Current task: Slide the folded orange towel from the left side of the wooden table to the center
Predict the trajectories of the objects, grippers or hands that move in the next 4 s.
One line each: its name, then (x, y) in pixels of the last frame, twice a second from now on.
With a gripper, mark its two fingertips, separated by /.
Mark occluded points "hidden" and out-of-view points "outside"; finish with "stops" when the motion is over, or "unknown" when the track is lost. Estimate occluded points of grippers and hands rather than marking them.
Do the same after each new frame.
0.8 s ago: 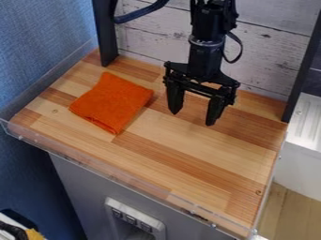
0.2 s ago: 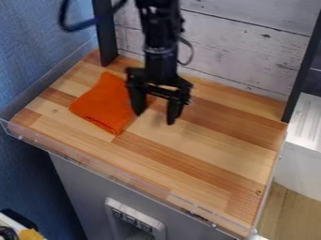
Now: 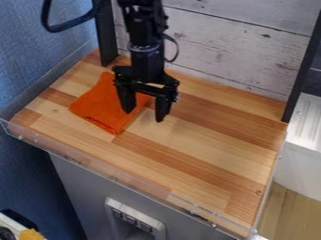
folded orange towel: (111, 102) (111, 102) (111, 102) (111, 102) (111, 102) (111, 103) (130, 114) (148, 129) (163, 141)
black robot gripper: (128, 113)/(159, 122) (113, 105)/(143, 113) (103, 98)/(131, 104) (103, 91)/(125, 96) (113, 100)/(123, 102) (119, 106)/(124, 107) (139, 117)/(144, 118) (158, 132)/(163, 133) (174, 145)/(178, 146)

